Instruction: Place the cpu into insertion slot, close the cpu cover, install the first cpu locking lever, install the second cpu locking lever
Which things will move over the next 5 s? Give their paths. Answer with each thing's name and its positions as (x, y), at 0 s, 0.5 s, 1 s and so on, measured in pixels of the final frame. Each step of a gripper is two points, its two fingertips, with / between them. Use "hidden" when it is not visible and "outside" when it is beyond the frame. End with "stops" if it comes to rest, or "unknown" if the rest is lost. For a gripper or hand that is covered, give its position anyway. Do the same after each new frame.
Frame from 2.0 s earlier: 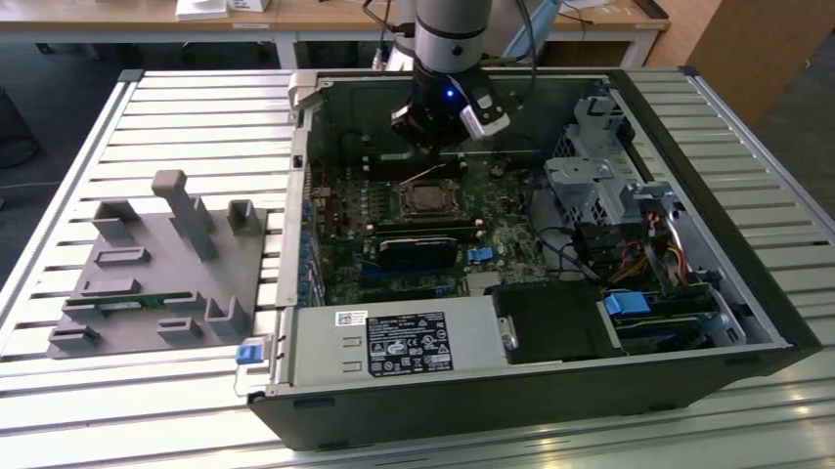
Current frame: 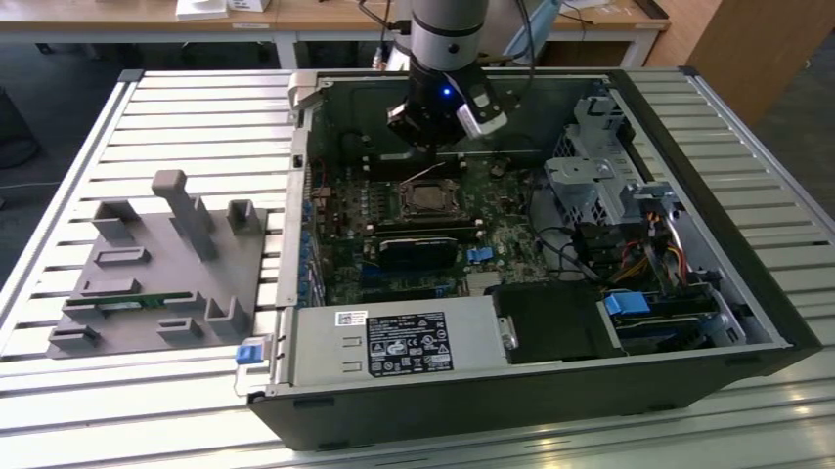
gripper: (428, 169)/(427, 169) (429, 169)/(428, 169) (431, 170)/(429, 170) (432, 172)/(431, 172) (434, 174)/(433, 174) (436, 176)/(435, 176) (436, 178)/(435, 178) (436, 180)/(435, 180) stops

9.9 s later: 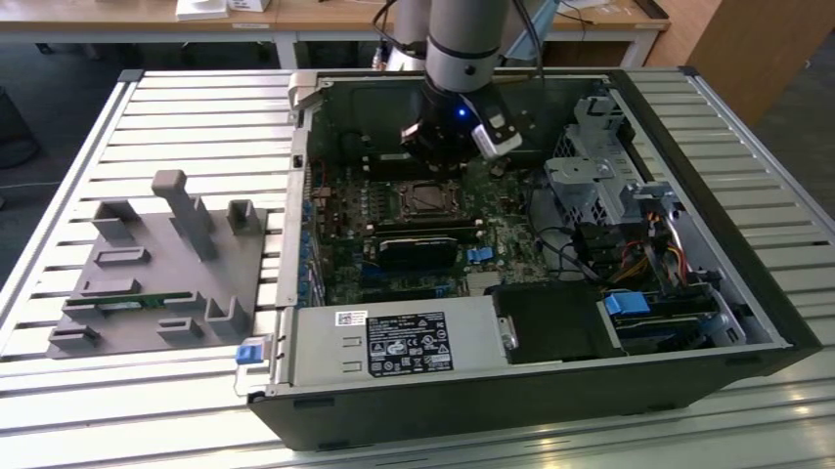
gripper: (440, 187)/(439, 187) (441, 191)/(439, 191) (442, 197)/(441, 197) (442, 197)/(441, 197) (443, 191)/(442, 191) (444, 188)/(443, 188) (446, 193)/(444, 193) (447, 201)/(446, 201) (446, 197)/(445, 197) (447, 200)/(446, 200) (449, 206)/(447, 206)

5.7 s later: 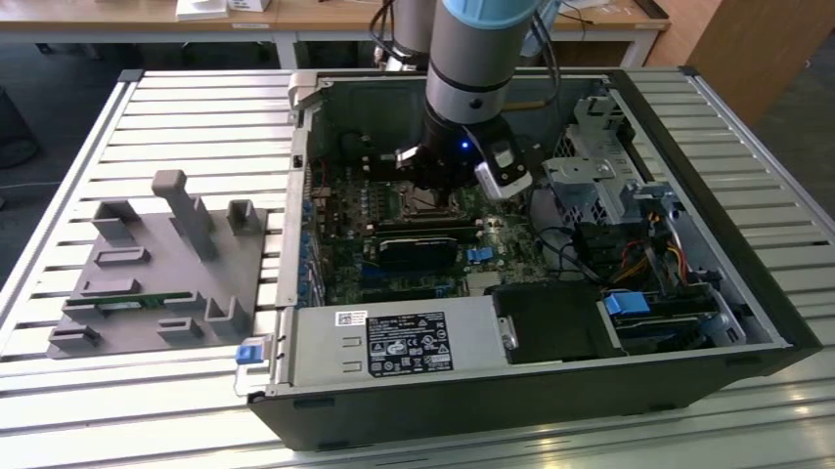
gripper: (442, 209)/(441, 209) (430, 210)/(428, 210) (425, 211)/(424, 211) (423, 213)/(422, 213) (419, 214)/(417, 214) (418, 218)/(416, 218) (417, 218)/(416, 218) (418, 219)/(416, 219) (415, 219)/(414, 219) (409, 221)/(407, 221) (408, 224)/(406, 224)

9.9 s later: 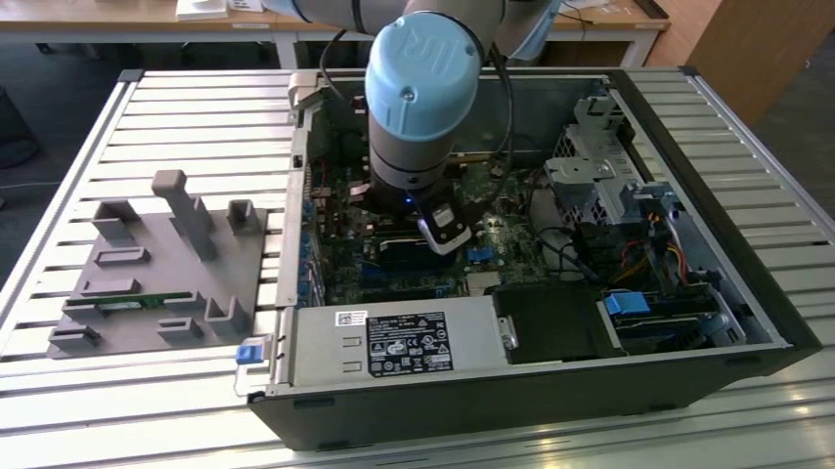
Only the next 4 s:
gripper: (399, 224)/(398, 224) (398, 223)/(397, 223) (398, 223)/(396, 223) (397, 223)/(396, 223) (398, 224)/(396, 224) (398, 223)/(396, 223) (398, 219)/(396, 219) (398, 214)/(397, 214) (398, 207)/(397, 207)

